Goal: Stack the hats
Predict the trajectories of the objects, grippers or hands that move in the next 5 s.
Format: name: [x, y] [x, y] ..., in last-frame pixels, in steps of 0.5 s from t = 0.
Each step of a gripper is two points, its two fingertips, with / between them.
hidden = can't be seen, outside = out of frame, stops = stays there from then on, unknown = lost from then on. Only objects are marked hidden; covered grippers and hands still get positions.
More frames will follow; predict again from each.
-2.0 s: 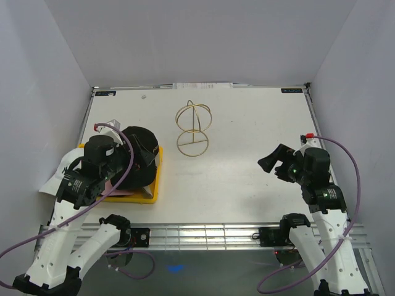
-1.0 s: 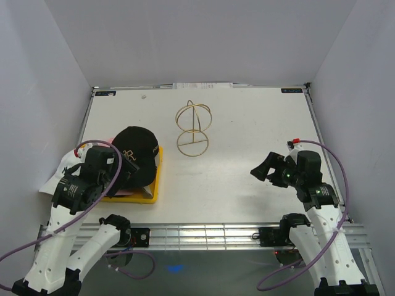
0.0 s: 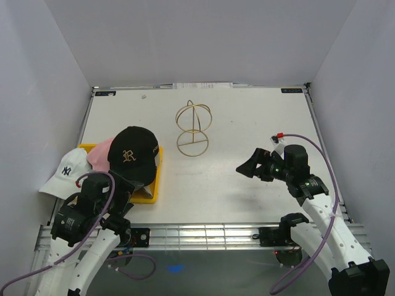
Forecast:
black cap with gold R: [133, 157] [133, 157] [133, 157] [134, 154] [137, 156] [135, 146] [132, 110] [169, 78] [194, 86] [194, 100] [190, 113]
robot's left gripper: [132, 203]/[141, 183] [132, 195]/[139, 177] [131, 187]/[137, 172] [132, 180]/[135, 173] [133, 175]/[133, 173] [129, 161]/[130, 160] [130, 127]/[130, 125] [166, 95]/[165, 94] [186, 105]/[186, 104] [189, 118]/[188, 117] [186, 130]/[186, 129]

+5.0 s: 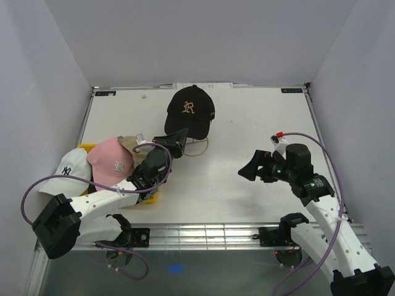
black cap with gold R: [190, 112] [193, 120] [193, 122] [192, 125] [192, 126] [194, 126] [195, 128] [197, 128] [198, 124] [196, 123] [193, 121]
robot's left gripper: [186, 130]/[186, 129] [188, 137]/[188, 136] [188, 141]/[188, 140] [186, 144]/[186, 143] [187, 146]/[187, 145] [190, 146]/[190, 145] [190, 153]/[190, 150] [185, 164]/[187, 157] [182, 165]/[185, 159] [179, 159]/[183, 152] [170, 153]/[176, 146]
robot's right gripper: [239, 172]/[253, 173] [235, 169]/[248, 172] [223, 147]/[233, 154] [208, 141]/[217, 150] [205, 137]/[213, 146] [204, 136]/[212, 143] [206, 138]/[211, 143] [211, 133]/[214, 136] [213, 130]/[216, 134] [213, 125]/[216, 128] [211, 119]/[215, 122]

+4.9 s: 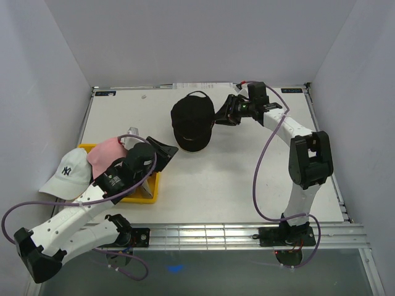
tan cap: [141, 164] [141, 164] [141, 164] [141, 164] [141, 164] [141, 164] [150, 133] [159, 98] [170, 80] [179, 74] [188, 68]
robot's left gripper: [171, 154]/[177, 148] [156, 154]/[165, 145] [141, 164]/[151, 155] [127, 171]/[138, 159] [130, 172]/[140, 163] [138, 166]/[139, 165] [139, 142]/[139, 141] [150, 103]/[150, 102] [168, 76]/[168, 75] [176, 74]/[176, 74] [177, 75]/[177, 74]
robot's right gripper: [212, 119]/[215, 122] [211, 117]/[218, 122] [222, 112]/[230, 119] [226, 119]/[234, 125] [228, 124]/[236, 129] [228, 127]/[236, 133] [228, 128]/[237, 134] [217, 117]/[224, 123] [208, 95]/[210, 108] [209, 88]/[206, 105] [211, 90]/[206, 107]

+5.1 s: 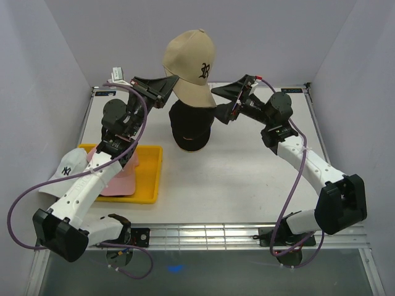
tan cap: [190, 67] [190, 74] [190, 80] [191, 84] [196, 89] [192, 97] [192, 103] [191, 109] [190, 116] [190, 120] [191, 123]
robot's left gripper: [178, 77]/[178, 76] [178, 85]/[178, 84] [176, 95]/[176, 94] [177, 96]/[176, 96] [179, 100]/[179, 99] [175, 107]/[175, 106] [175, 113]/[175, 112] [174, 119]/[174, 118] [172, 126]/[172, 125] [172, 132]/[173, 131] [173, 135]/[173, 134]
robot's right gripper: [211, 90]/[206, 107] [204, 100]/[200, 111] [203, 105]/[200, 111] [199, 107]/[199, 107] [198, 111]/[198, 111] [193, 117]/[193, 118] [192, 124]/[192, 124] [190, 131]/[190, 131] [188, 138]/[188, 138] [189, 144]/[189, 144] [189, 147]/[189, 147]

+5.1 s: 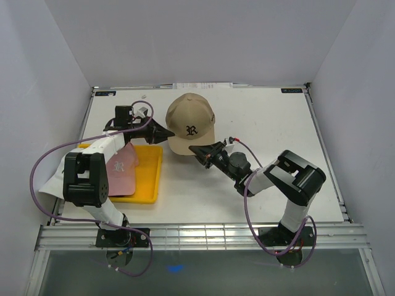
robot's left gripper: [172, 136]/[173, 134] [163, 134]/[166, 127] [161, 129]/[165, 122] [159, 123]/[163, 115] [158, 121]/[162, 113] [158, 120]/[162, 113] [158, 123]/[162, 116] [158, 127]/[161, 120] [157, 131]/[161, 124] [157, 135]/[160, 128] [156, 139]/[159, 131]
robot's right gripper: [189, 148]/[189, 148] [191, 153]/[191, 153] [188, 150]/[188, 151] [187, 150]/[187, 151] [186, 155]/[187, 160] [185, 157]/[186, 163] [184, 158]/[185, 164] [183, 157]/[185, 164] [184, 157]/[186, 166] stops

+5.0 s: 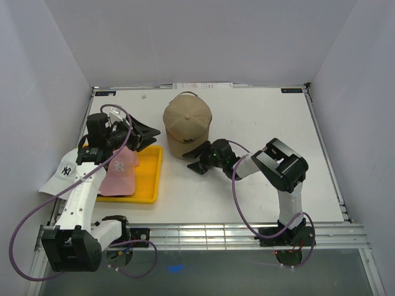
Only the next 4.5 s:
pink cap: [114, 166] [114, 166] [114, 166] [114, 166] [114, 166] [114, 167] [115, 167] [116, 167] [122, 153] [132, 133]
robot's left gripper: [156, 139]/[159, 132] [153, 142]/[158, 134] [141, 148]/[148, 137] [114, 136]/[126, 127] [112, 136]/[127, 131] [113, 143]/[129, 141] [115, 146]/[124, 145] [118, 145]/[119, 145] [117, 128]/[118, 128] [121, 107]/[122, 107]
robot's right gripper: [184, 155]/[188, 165] [187, 154]/[192, 164] [192, 154]/[197, 164] [200, 163]/[208, 168] [204, 169]/[213, 172] [204, 170]/[213, 173] [206, 173]/[215, 176] stops

